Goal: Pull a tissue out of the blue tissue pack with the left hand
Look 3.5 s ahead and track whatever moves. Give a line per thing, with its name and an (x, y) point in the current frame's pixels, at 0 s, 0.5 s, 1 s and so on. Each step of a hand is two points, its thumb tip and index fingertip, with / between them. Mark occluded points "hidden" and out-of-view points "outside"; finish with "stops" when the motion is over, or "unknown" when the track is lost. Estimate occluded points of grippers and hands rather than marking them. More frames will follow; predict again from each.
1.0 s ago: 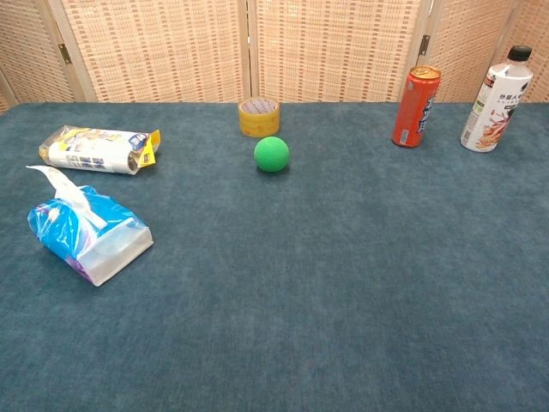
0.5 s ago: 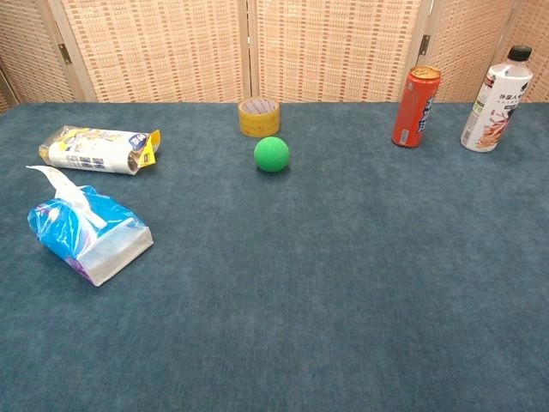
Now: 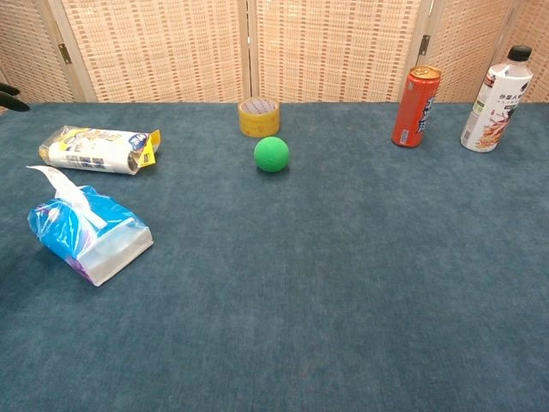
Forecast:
white tissue: (72, 196) (72, 196) (72, 196) (69, 186) (43, 104) (11, 140) (9, 210) (25, 247)
left robot hand: (0, 167)/(28, 109) (57, 190)/(88, 156) (64, 195)/(84, 181) (54, 175)/(64, 168) outside outside outside outside

